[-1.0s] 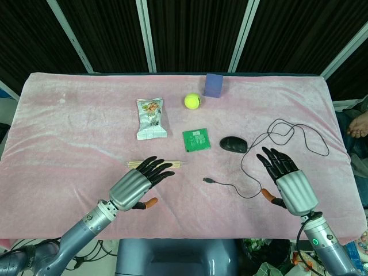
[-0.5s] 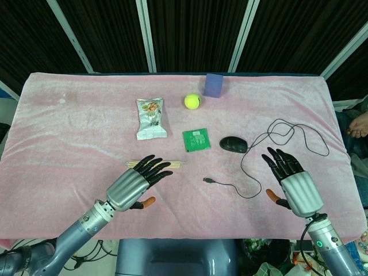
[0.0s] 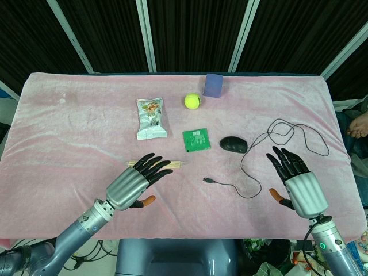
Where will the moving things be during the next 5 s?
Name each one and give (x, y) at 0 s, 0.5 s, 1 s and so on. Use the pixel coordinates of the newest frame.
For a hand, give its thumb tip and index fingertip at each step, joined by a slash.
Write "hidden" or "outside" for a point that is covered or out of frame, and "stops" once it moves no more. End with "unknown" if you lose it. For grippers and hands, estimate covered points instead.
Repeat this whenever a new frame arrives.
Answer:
black USB plug of mouse cable: (209, 181) (209, 181) (209, 181) (209, 181) (209, 181) (209, 181) (209, 181) (209, 181) (208, 180) (212, 180) (229, 178)
left robot hand: (155, 197)/(173, 171) (117, 177)/(129, 148) (67, 185)/(70, 152) (57, 179)/(56, 148) (57, 180)/(56, 149) (57, 180)/(55, 149) (56, 179)/(55, 148) (55, 178)/(53, 147) stops
right robot hand: (270, 189)/(266, 154) (286, 190)/(289, 152) (277, 192)/(282, 155) (256, 188)/(258, 165) (234, 186)/(235, 172) (220, 185)/(221, 175) (213, 185)/(213, 178) (210, 184)/(211, 179) (210, 183)/(210, 179) (214, 183)/(215, 178) (231, 182)/(232, 176)

